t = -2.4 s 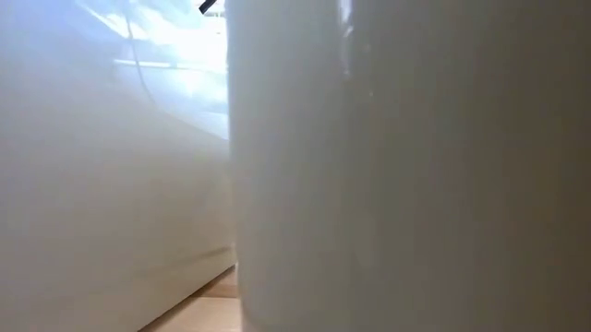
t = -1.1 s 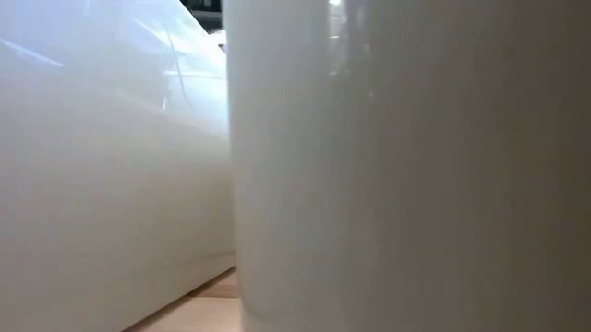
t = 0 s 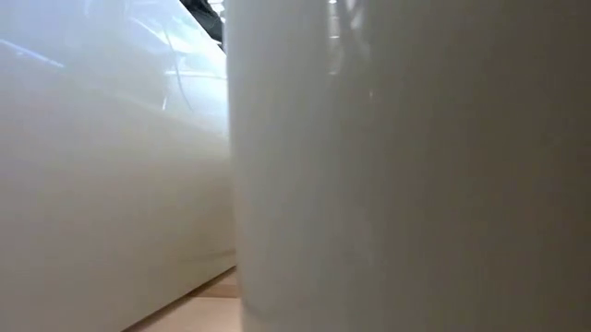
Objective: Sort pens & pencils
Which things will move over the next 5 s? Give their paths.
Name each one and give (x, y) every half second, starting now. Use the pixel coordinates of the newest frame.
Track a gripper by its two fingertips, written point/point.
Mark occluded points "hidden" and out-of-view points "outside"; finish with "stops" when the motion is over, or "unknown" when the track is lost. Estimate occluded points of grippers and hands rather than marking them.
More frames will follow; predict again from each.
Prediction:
black robot gripper: (175, 106)/(199, 111) (173, 104)/(196, 108) (171, 101)/(194, 106) (167, 98)/(190, 102) (166, 97)/(189, 101) (155, 89)/(178, 93) (148, 85)/(171, 89) stops

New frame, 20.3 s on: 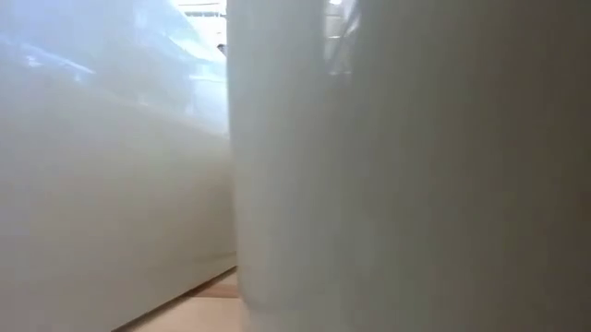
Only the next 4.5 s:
white rectangular tray: (118, 161) (111, 162) (98, 162) (95, 162) (95, 162) (96, 162) stops
black robot gripper: outside (65, 101)/(83, 106) (100, 121)/(118, 125) (106, 125)/(125, 129) (103, 121)/(121, 125) (110, 110)/(127, 114) (129, 88)/(143, 91) (174, 42)/(179, 41) outside outside

